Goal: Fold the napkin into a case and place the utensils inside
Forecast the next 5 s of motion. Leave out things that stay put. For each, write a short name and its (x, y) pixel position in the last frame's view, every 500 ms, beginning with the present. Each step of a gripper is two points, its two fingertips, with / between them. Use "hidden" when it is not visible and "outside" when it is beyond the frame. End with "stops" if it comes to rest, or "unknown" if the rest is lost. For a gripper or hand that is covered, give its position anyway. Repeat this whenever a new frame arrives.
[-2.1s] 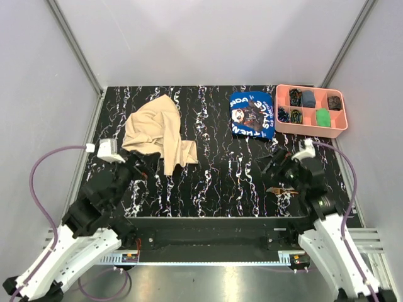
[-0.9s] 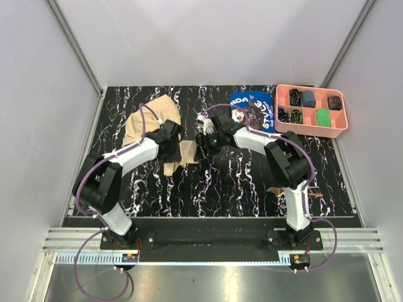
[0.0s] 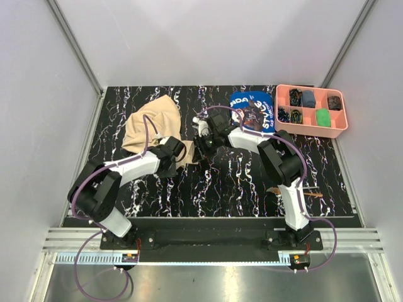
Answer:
beige cloth napkin: (157, 131) (158, 149) (159, 167) (167, 178) (177, 176) (174, 174) (174, 174) (175, 173) (177, 172) (177, 168) (176, 158)
robot's left gripper: (167, 175)/(169, 175) (162, 148)/(162, 148) (103, 105)/(103, 105) (100, 92)/(100, 92) (134, 122)/(142, 118) (131, 132)/(144, 122) (150, 149)/(157, 143) (150, 147)/(157, 142) (145, 145)/(152, 138) (142, 140)/(148, 132) (142, 126)/(148, 118)
robot's right gripper: (194, 162)/(196, 161) (202, 153)/(202, 153) (215, 128)/(215, 128) (227, 113)/(227, 113) (212, 114)/(220, 111) (220, 129)/(237, 125) (206, 129)/(215, 126) (211, 128)/(211, 128) (220, 126)/(234, 122) (204, 128)/(214, 127) (202, 107)/(212, 108)

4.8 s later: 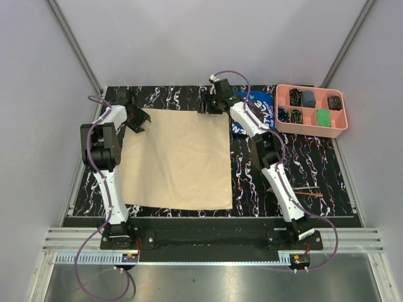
robot's left gripper: (143, 130)/(149, 122) (134, 133)/(144, 123) (116, 169)/(129, 156) (117, 180)/(130, 166) (117, 180)/(129, 166) (115, 188)/(125, 175) (115, 203)/(118, 197) (119, 203)/(121, 197) (117, 201)/(119, 196) stops
robot's right gripper: (199, 112)/(209, 113) (203, 105)/(215, 108) (216, 153)/(233, 157) (231, 191)/(243, 196) (223, 196)/(231, 199) (229, 193)/(229, 193) (226, 181)/(226, 181) stops

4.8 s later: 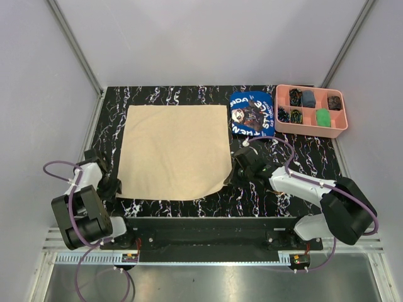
beige cloth napkin: (175, 153) (175, 152) (175, 150) (176, 147) (176, 150) (177, 148) (177, 143) (169, 143) (171, 162) (170, 164) (177, 157)
robot's left gripper: (116, 201)/(119, 194) (116, 197)/(118, 194) (117, 192)/(117, 192) (116, 189)/(116, 189) (116, 197)/(119, 188) (118, 194)/(119, 191) (115, 175)/(115, 175) (68, 110)/(68, 110) (66, 106)/(66, 106) (113, 117)/(113, 117) (117, 114)/(117, 114)
robot's right gripper: (226, 182)/(226, 182) (227, 184)/(227, 184) (228, 185)/(228, 185) (229, 179)/(229, 179) (228, 180)/(228, 180) (229, 180)/(229, 180) (231, 172)/(231, 172) (264, 134)/(264, 134) (257, 118)/(257, 118) (227, 112)/(227, 112) (224, 111)/(224, 111)

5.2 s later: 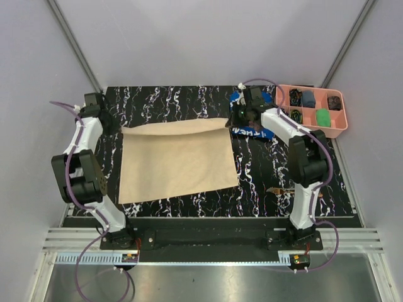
beige cloth napkin: (178, 160) (178, 166) (179, 170) stops
robot's left gripper: (119, 130)/(119, 130) (127, 179)/(127, 179) (122, 189)/(122, 189) (122, 192)/(122, 192) (123, 196)/(123, 196) (122, 195)/(122, 195) (123, 200)/(123, 200) (114, 189)/(120, 179) (154, 172)/(158, 169) (160, 168)/(165, 166) (162, 169)/(167, 167)
robot's right gripper: (227, 126)/(227, 126) (235, 158)/(235, 158) (238, 177)/(238, 177) (238, 182)/(238, 182) (238, 183)/(238, 183) (237, 182)/(237, 182) (237, 182)/(237, 182) (233, 170)/(247, 174) (233, 158)/(242, 159) (228, 163)/(237, 162) (232, 161)/(232, 161)

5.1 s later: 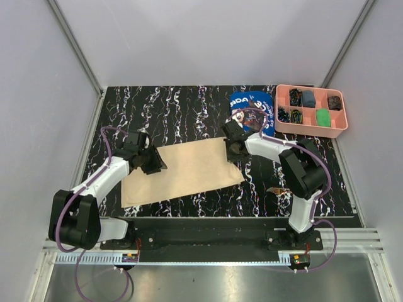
beige cloth napkin: (181, 172) (200, 169) (208, 169) (208, 169) (208, 169) (205, 169) (201, 170) stops
robot's left gripper: (162, 169)/(166, 167) (160, 168)/(164, 166) (154, 182)/(159, 179) (153, 192)/(157, 190) (150, 195)/(155, 192) (151, 192)/(151, 192) (143, 190)/(143, 190) (144, 190)/(144, 190) (146, 190)/(147, 189) (145, 195)/(148, 193) (145, 196)/(149, 194)
robot's right gripper: (233, 161)/(233, 161) (253, 157)/(253, 157) (249, 166)/(268, 168) (263, 178)/(276, 183) (262, 178)/(276, 183) (257, 178)/(271, 182) (252, 177)/(266, 182) (256, 186)/(265, 189) (258, 188)/(263, 190) (260, 189)/(260, 189) (260, 188)/(260, 188)

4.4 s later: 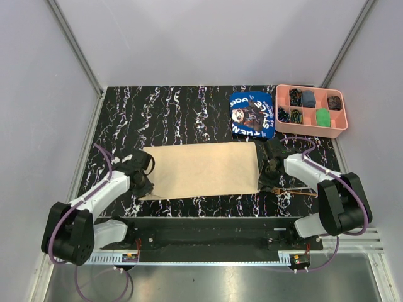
robot's left gripper: (145, 194)/(148, 192) (145, 196)/(149, 194) (145, 196)/(148, 194) (144, 190)/(144, 190) (139, 187)/(139, 187) (138, 193)/(138, 193) (138, 193)/(138, 193) (138, 202)/(138, 202) (137, 201)/(139, 198) (141, 179)/(148, 173) (157, 171)/(162, 169)
robot's right gripper: (260, 189)/(260, 189) (260, 188)/(260, 188) (259, 188)/(259, 188) (260, 187)/(260, 187) (258, 187)/(258, 187) (255, 191)/(255, 191) (255, 190)/(255, 190) (254, 190)/(254, 190) (253, 186)/(257, 188) (246, 162)/(262, 166) (245, 164)/(256, 165)

